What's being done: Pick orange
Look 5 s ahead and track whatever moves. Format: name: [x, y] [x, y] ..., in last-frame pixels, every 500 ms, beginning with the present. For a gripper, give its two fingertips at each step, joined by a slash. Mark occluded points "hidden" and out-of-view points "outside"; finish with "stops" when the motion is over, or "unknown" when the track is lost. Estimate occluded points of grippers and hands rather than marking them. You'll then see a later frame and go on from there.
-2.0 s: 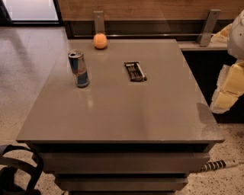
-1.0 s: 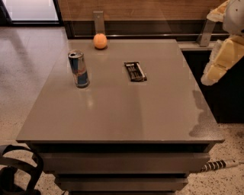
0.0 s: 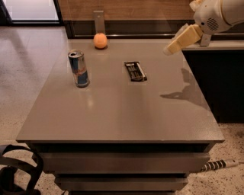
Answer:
robot gripper: [167, 53]/[166, 49] [164, 52]/[163, 48] [156, 51]/[155, 47] [141, 47]/[140, 44] [130, 48]/[129, 45] [120, 51]/[118, 47] [111, 54]/[109, 50] [106, 53]/[105, 49] [103, 52]/[103, 48] [100, 49]/[100, 45] [97, 47]/[97, 43]

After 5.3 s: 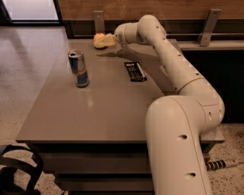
robot gripper: [95, 45]/[96, 41] [94, 45]/[95, 40] [92, 47]/[94, 41] [91, 50]/[93, 43] [89, 51]/[93, 43] [91, 48]/[94, 42] stops

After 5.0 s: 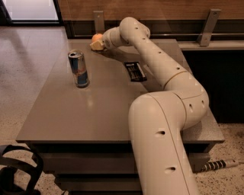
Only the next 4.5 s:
orange: [98, 41] [98, 41] [98, 41] [98, 41] [98, 41] [98, 38] [99, 35] [101, 32] [106, 26] [114, 19]
robot gripper: [91, 46]/[95, 41] [91, 46]/[95, 41] [91, 46]/[95, 41] [90, 46]/[95, 41] [90, 46]/[95, 41] [90, 44]/[95, 39] [91, 41]/[96, 35] [93, 38]/[98, 33] [98, 34]/[103, 28] [104, 27]/[109, 21]

